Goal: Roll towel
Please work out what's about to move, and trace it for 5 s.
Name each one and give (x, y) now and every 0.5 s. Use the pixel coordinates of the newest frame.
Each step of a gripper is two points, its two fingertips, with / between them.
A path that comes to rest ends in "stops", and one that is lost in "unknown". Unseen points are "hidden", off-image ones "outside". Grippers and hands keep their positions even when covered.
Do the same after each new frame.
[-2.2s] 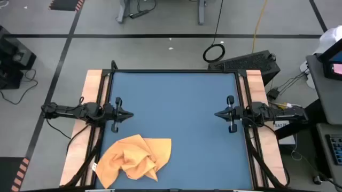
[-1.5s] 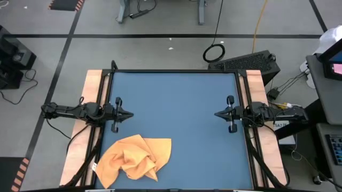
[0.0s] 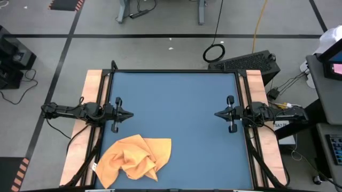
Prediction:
orange towel: (133, 158) (133, 158) (133, 158) (133, 158) (133, 158) (133, 158) (135, 157) (139, 155) (146, 150) (152, 146) (153, 146)
robot's left gripper: (134, 115)/(134, 116) (134, 115)/(134, 116) (134, 115)/(134, 116) (134, 114)/(133, 115) (134, 113)/(134, 115) (134, 112)/(134, 113) (133, 114)/(133, 115) (134, 116)/(134, 117) (136, 112)/(136, 113) (150, 115)/(150, 120) (164, 119)/(164, 129)
robot's right gripper: (214, 114)/(214, 114) (215, 114)/(215, 114) (215, 114)/(215, 114) (211, 113)/(211, 113) (193, 138)/(193, 138) (174, 150)/(174, 146) (167, 148)/(168, 142) (171, 145)/(171, 145) (173, 129)/(173, 129) (176, 121)/(176, 121) (182, 129)/(182, 129)

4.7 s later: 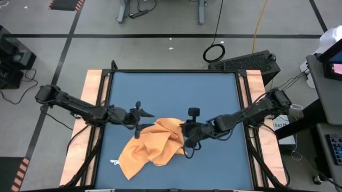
robot's left gripper: (156, 117)/(156, 125) (170, 122)/(170, 132) (175, 119)/(175, 129) (175, 128)/(174, 129) (173, 132)/(173, 132) (169, 129)/(169, 130) (170, 124)/(170, 124) (169, 131)/(169, 131) (168, 133)/(168, 133) stops
robot's right gripper: (181, 125)/(181, 125) (182, 129)/(182, 129) (183, 130)/(183, 130) (182, 130)/(182, 129) (188, 133)/(188, 128) (184, 136)/(185, 129) (177, 139)/(177, 132) (186, 140)/(187, 133) (184, 124)/(185, 115) (174, 129)/(171, 118) (170, 121)/(169, 111)

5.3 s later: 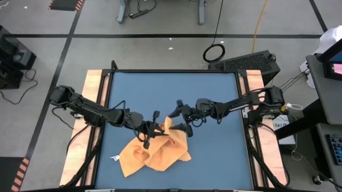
orange towel: (156, 148) (156, 148) (157, 146) (159, 147) (160, 148) (160, 148) (161, 148) (161, 149) (163, 148) (165, 147) (167, 146)
robot's left gripper: (168, 134)/(168, 135) (167, 135)/(167, 135) (159, 125)/(159, 130) (153, 148)/(153, 154) (156, 143)/(154, 150) (163, 135)/(163, 141) (158, 134)/(158, 134) (150, 125)/(150, 125) (156, 128)/(157, 133) (162, 140)/(162, 140) (156, 141)/(156, 142)
robot's right gripper: (169, 128)/(166, 118) (168, 126)/(168, 126) (178, 121)/(178, 121) (187, 124)/(187, 124) (188, 126)/(188, 126) (188, 126)/(188, 126) (188, 127)/(188, 127) (185, 128)/(185, 128) (195, 127)/(195, 127) (196, 112)/(196, 112) (193, 116)/(193, 116)

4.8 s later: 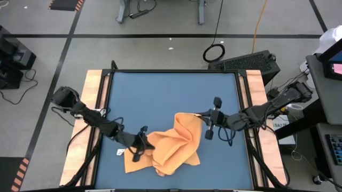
orange towel: (167, 146) (166, 146) (166, 146) (166, 147) (166, 147) (167, 145) (169, 137) (171, 136) (171, 139) stops
robot's left gripper: (155, 149)/(155, 149) (162, 132)/(162, 137) (166, 140)/(166, 141) (157, 133)/(157, 133) (164, 131)/(164, 136) (169, 130)/(169, 131) (159, 132)/(159, 132) (154, 148)/(153, 152) (153, 141)/(152, 152) (163, 142)/(160, 149) (160, 134)/(160, 135)
robot's right gripper: (195, 114)/(195, 114) (192, 118)/(192, 118) (192, 117)/(192, 117) (193, 122)/(193, 122) (191, 124)/(191, 124) (190, 121)/(190, 121) (197, 102)/(197, 102) (195, 108)/(195, 108) (195, 118)/(195, 118) (195, 120)/(195, 120) (197, 122)/(197, 122)

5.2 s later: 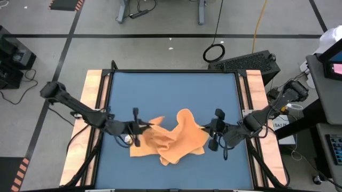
orange towel: (171, 138) (169, 132) (169, 119) (169, 117) (182, 103) (186, 104) (190, 105) (192, 110) (190, 111) stops
robot's left gripper: (154, 124)/(154, 125) (150, 102)/(150, 102) (153, 87)/(154, 87) (153, 85)/(153, 85) (146, 80)/(146, 80) (157, 87)/(158, 87) (167, 88)/(168, 89) (171, 87)/(173, 89) (157, 88)/(159, 89) (157, 90)/(163, 95) (157, 96)/(164, 99)
robot's right gripper: (200, 128)/(200, 128) (202, 113)/(202, 113) (198, 92)/(198, 92) (197, 99)/(197, 99) (222, 80)/(222, 80) (229, 81)/(229, 81) (237, 82)/(237, 82) (234, 86)/(234, 86) (225, 87)/(225, 87) (219, 87)/(219, 87) (218, 86)/(218, 86)

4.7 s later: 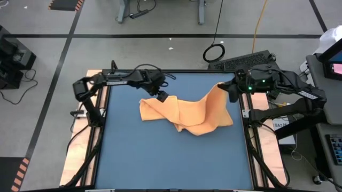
orange towel: (189, 111) (189, 112) (189, 112) (189, 111) (191, 106) (189, 73) (183, 83) (187, 98) (191, 106) (189, 106) (188, 107)
robot's left gripper: (158, 93)/(163, 98) (160, 96)/(166, 99) (164, 96)/(167, 98) (167, 96)/(167, 96) (162, 93)/(162, 93) (144, 47)/(145, 47) (139, 86)/(139, 86) (139, 91)/(142, 95) (156, 79)/(161, 82) (178, 67)/(181, 72) (196, 76)/(202, 87)
robot's right gripper: (218, 86)/(218, 86) (218, 88)/(218, 88) (218, 88)/(218, 88) (218, 85)/(218, 85) (221, 73)/(221, 73) (242, 18)/(242, 18) (225, 55)/(225, 55) (223, 81)/(223, 81) (223, 79)/(223, 79) (215, 77)/(215, 77) (204, 83)/(204, 83)

